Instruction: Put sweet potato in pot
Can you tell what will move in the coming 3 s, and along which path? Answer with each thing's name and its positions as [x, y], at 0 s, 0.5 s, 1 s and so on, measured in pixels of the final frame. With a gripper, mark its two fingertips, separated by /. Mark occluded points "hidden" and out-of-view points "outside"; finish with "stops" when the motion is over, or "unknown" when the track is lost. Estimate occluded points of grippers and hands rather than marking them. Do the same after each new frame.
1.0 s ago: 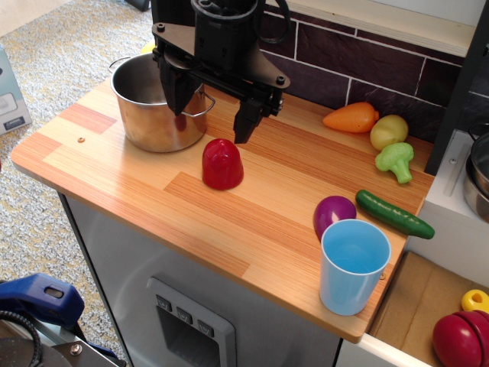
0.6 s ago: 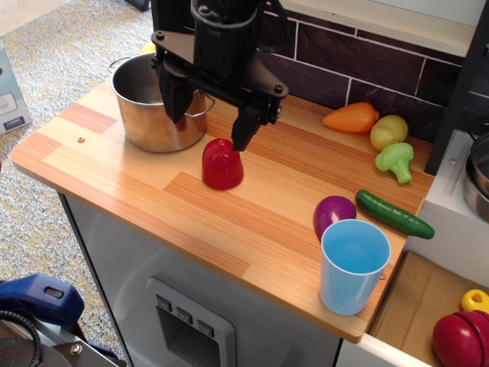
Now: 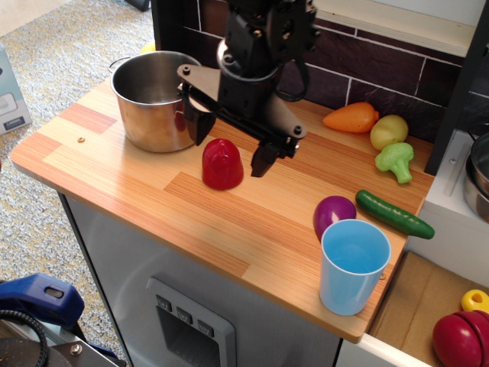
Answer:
red toy sweet potato: [222, 164] [222, 164] [222, 164] [227, 166] [231, 167] [198, 120] [166, 73]
black gripper: [198, 144]/[257, 176] [201, 143]/[256, 172] [203, 142]/[254, 168] [206, 155]/[253, 176] [208, 167]/[251, 183] [176, 118]/[219, 138] [144, 69]/[186, 93]

